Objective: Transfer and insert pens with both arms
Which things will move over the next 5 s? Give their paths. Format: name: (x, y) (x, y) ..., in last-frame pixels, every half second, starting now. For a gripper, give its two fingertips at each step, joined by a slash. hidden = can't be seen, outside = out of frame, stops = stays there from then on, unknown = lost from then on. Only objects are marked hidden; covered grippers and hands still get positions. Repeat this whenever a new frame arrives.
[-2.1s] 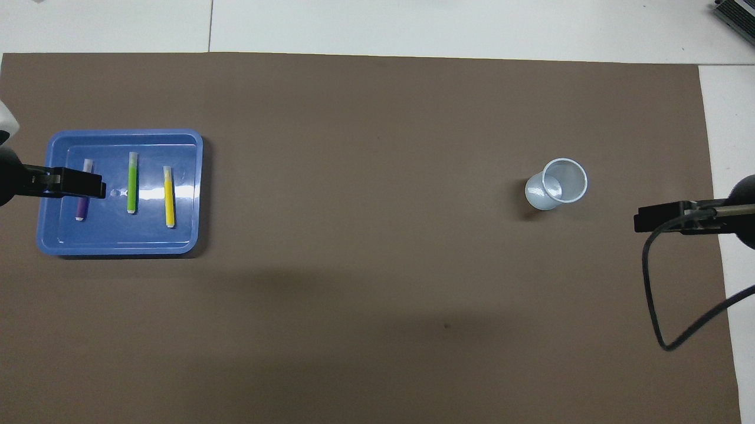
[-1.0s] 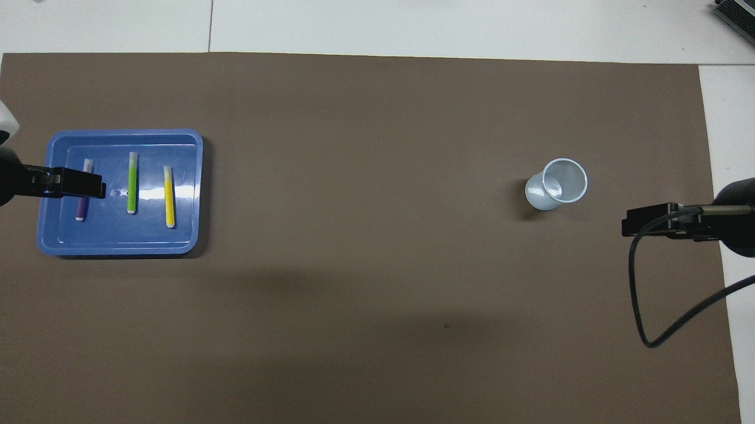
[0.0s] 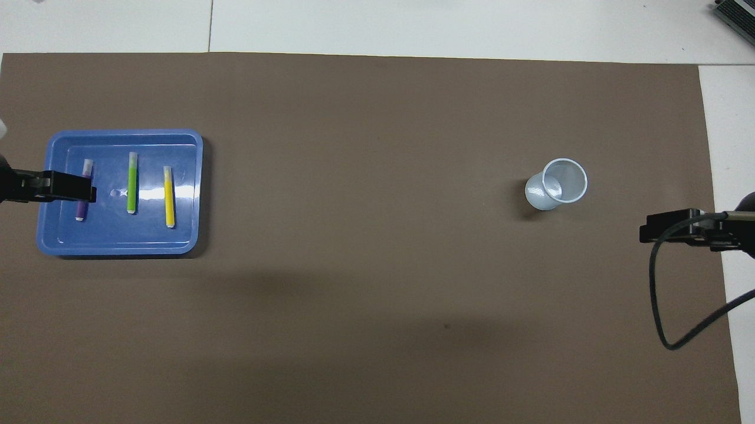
robot's left gripper: (89, 193)/(25, 193) (103, 201)/(44, 201) (118, 204)/(63, 204) (136, 195)/(89, 196) (149, 190)/(107, 199) (160, 185)/(123, 193) (166, 188)/(136, 195) (171, 190)/(146, 196) (173, 189)/(151, 195) (177, 193)/(157, 198) (173, 196)/(166, 197)
robot's right gripper: (713, 243)/(646, 235) (715, 243)/(647, 235) (707, 248)/(640, 243) (706, 249)/(640, 244) (702, 249)/(635, 245) stops

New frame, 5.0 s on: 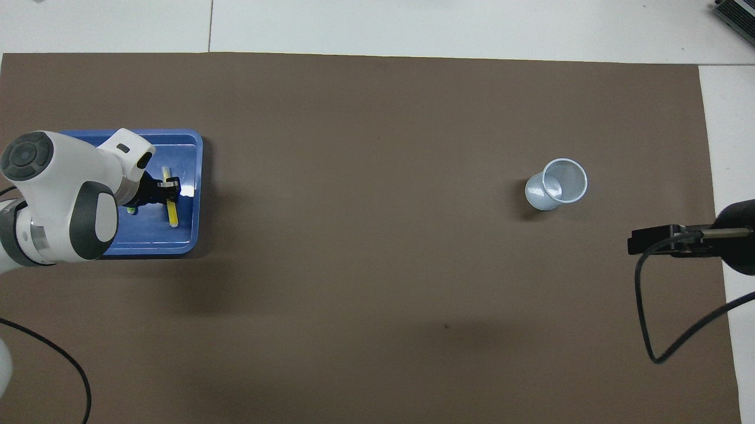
yellow pen: (170, 197) (163, 187) (157, 182) (182, 198) (219, 215) (256, 223) (301, 224) (352, 223) (375, 225) (384, 226) (385, 225)
robot's left gripper: (173, 196)/(166, 197) (165, 186)/(158, 188) (157, 176)/(149, 178) (180, 196)/(174, 200) (229, 213)/(223, 219) (271, 222)/(266, 229) (302, 221)/(298, 229) (358, 216)/(356, 226) (383, 222)/(381, 231) stops
robot's right gripper: (701, 250)/(634, 247) (701, 250)/(634, 247) (700, 250)/(634, 247) (659, 252)/(599, 249) (581, 248)/(524, 244) (529, 251)/(478, 229) (482, 235)/(439, 214) (440, 232)/(398, 215) (434, 232)/(396, 217) (428, 233)/(394, 220) (416, 231)/(395, 224)

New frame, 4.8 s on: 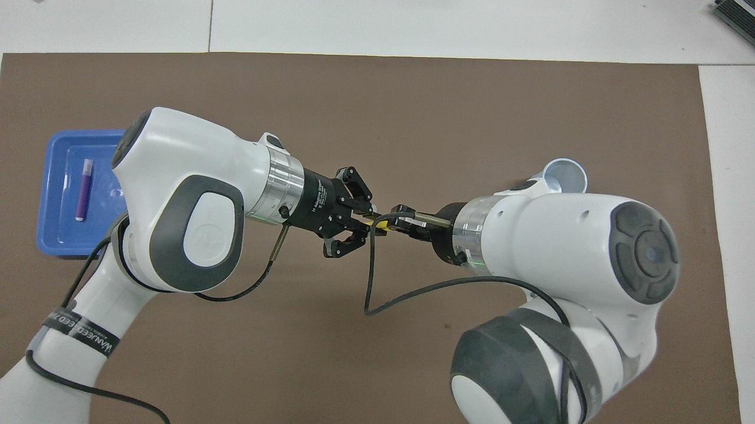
yellow pen: (385, 225) (386, 225) (390, 225) (396, 223) (440, 228) (515, 221) (596, 209) (621, 185) (598, 168) (589, 163) (587, 163)
robot's left gripper: (383, 219)/(381, 229) (384, 220)/(383, 229) (383, 212)/(381, 233) (380, 196)/(374, 245) (348, 212)/(327, 260) (288, 221)/(249, 253) (233, 199)/(187, 209) (182, 178)/(135, 174) (156, 170)/(112, 168) stops
robot's right gripper: (422, 233)/(393, 223) (408, 228)/(397, 224) (408, 226)/(398, 223) (409, 225)/(400, 222) (440, 229)/(429, 228) (519, 220)/(508, 221) (649, 203)/(638, 206) (642, 181)/(632, 183) (620, 161)/(610, 162) (609, 158)/(599, 160) (608, 159)/(598, 161)

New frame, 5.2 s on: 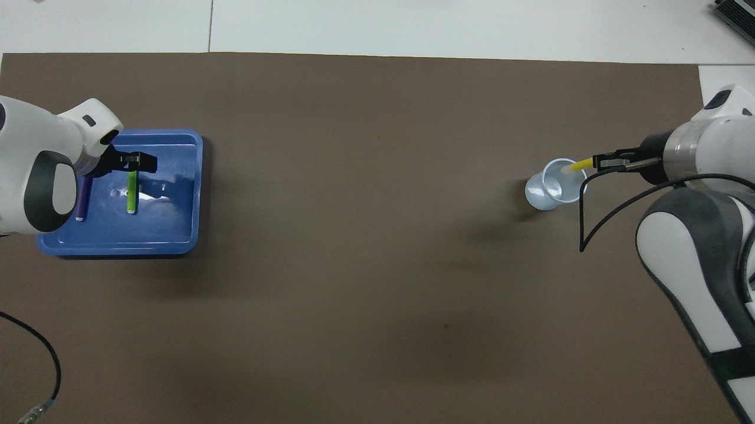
yellow pen: (586, 164) (568, 183) (565, 185) (565, 185) (565, 185) (565, 185) hidden hidden hidden hidden hidden
green pen: (132, 183) (132, 183) (132, 183) (132, 183) (132, 183) (132, 183) (132, 183) (133, 183) (149, 190) (173, 200) (198, 210)
robot's left gripper: (151, 166)/(109, 166) (148, 169)/(111, 170) (148, 173)/(120, 174) (147, 173)/(119, 173) (142, 174)/(116, 174) (143, 175)/(119, 176) (143, 177)/(120, 178) (137, 178)/(129, 178) (137, 182)/(129, 182) (164, 199)/(156, 202) (197, 207)/(190, 212)
robot's right gripper: (607, 160)/(597, 161) (626, 157)/(584, 163) (625, 157)/(583, 162) (608, 156)/(566, 155) (582, 164)/(539, 158) (567, 181)/(523, 171) (567, 200)/(521, 187) (544, 218)/(498, 204) (494, 236)/(449, 216) (456, 251)/(412, 225) (428, 269)/(386, 238)

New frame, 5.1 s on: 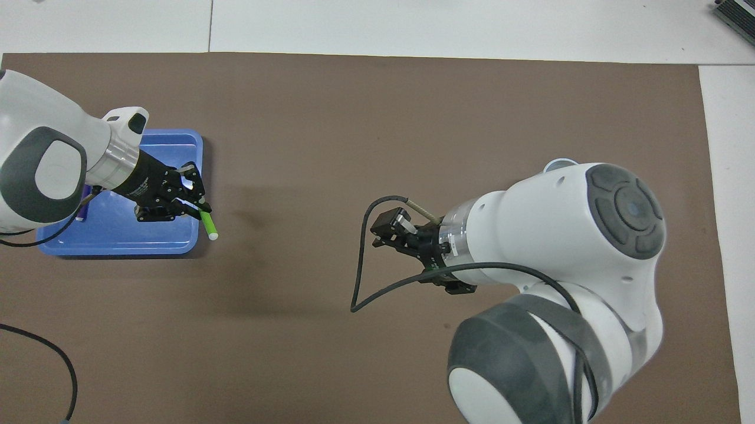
green pen: (202, 212) (248, 215) (291, 216) (325, 217) (341, 220) (347, 221) (349, 222) (354, 224) (368, 225) (396, 226) (464, 224)
robot's left gripper: (205, 207)/(198, 213) (252, 211)/(246, 218) (305, 211)/(300, 220) (341, 213)/(338, 222) (356, 217)/(353, 226) (358, 218)/(354, 227) (357, 217)/(354, 227) (359, 219)/(356, 229) (360, 219)/(357, 228) (358, 196)/(343, 239) (336, 199)/(313, 245)
robot's right gripper: (422, 274)/(380, 242) (385, 280)/(348, 241) (361, 275)/(329, 235) (374, 260)/(343, 228) (381, 253)/(351, 227) (395, 242)/(366, 219) (393, 239)/(368, 220) (384, 231)/(371, 221) (379, 227)/(370, 220) (394, 222)/(385, 217) (459, 225)/(449, 223)

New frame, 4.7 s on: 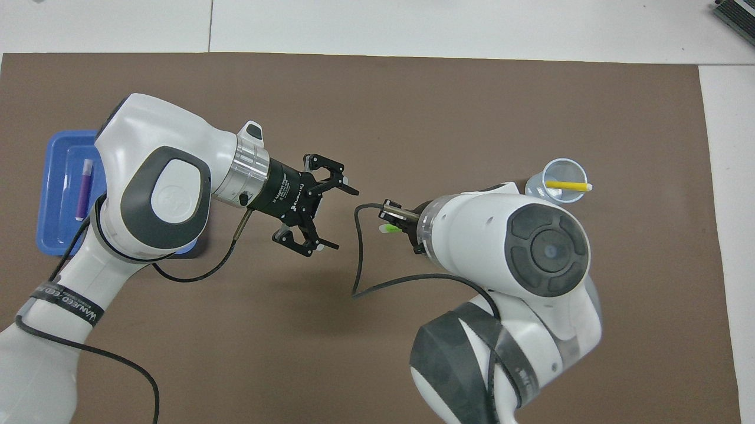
green pen: (408, 226) (514, 222) (598, 207) (597, 197) (591, 181) (581, 180) (568, 190) (565, 194) stops
robot's left gripper: (353, 193)/(335, 242) (315, 212)/(284, 252) (252, 225)/(211, 253) (195, 214)/(150, 226) (148, 181)/(101, 170) (131, 166)/(83, 153) (128, 160)/(86, 156) (123, 158)/(82, 155) (119, 157)/(79, 155) (104, 161)/(63, 159) (100, 164)/(59, 162)
robot's right gripper: (411, 225)/(401, 221) (526, 216)/(516, 216) (620, 199)/(610, 202) (613, 190)/(603, 192) (607, 173)/(598, 175) (595, 171)/(586, 173) (600, 171)/(573, 177) (637, 165)/(587, 177) (659, 205)/(602, 219) (577, 233)/(517, 236) (567, 239)/(509, 236)

